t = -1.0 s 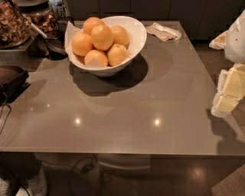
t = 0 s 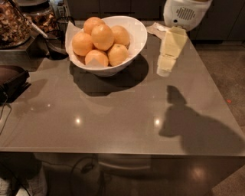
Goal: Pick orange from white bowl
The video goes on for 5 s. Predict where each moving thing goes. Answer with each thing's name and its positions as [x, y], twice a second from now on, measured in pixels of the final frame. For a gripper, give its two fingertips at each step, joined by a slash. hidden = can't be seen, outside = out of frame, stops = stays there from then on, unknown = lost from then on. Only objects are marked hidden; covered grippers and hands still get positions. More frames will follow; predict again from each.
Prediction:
robot gripper: [163, 74]/[169, 25] [150, 65]/[158, 21] [138, 56]/[146, 16] [127, 48]/[136, 14] [117, 45]/[127, 15] [108, 42]/[117, 16] [103, 42]/[113, 18] [102, 44]/[111, 20] [102, 44]/[110, 22] [101, 43]/[109, 22] [100, 44]/[107, 23]

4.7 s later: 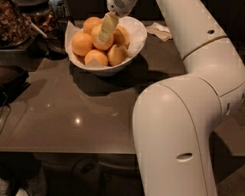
large orange: [102, 37] [102, 37] [102, 37] [102, 37] [102, 37] [101, 35] [99, 29] [97, 27] [96, 25] [98, 18] [98, 17]
robot gripper: [100, 42]/[108, 21] [99, 45]/[106, 24] [98, 47]/[105, 28] [98, 48]/[105, 30] [99, 47]/[103, 33] [98, 45]/[102, 32] [95, 40]/[99, 27] [93, 39]/[97, 25] [91, 37]/[95, 24] [92, 30]/[96, 17] [90, 31]/[95, 16]

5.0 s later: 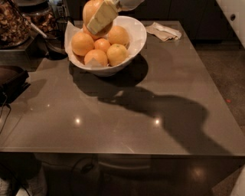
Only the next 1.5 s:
large orange: [98, 17] [101, 15] [108, 24] [114, 33]
robot gripper: [90, 31]/[95, 16] [92, 29]/[97, 14] [97, 38]/[102, 21] [102, 48]/[106, 29]

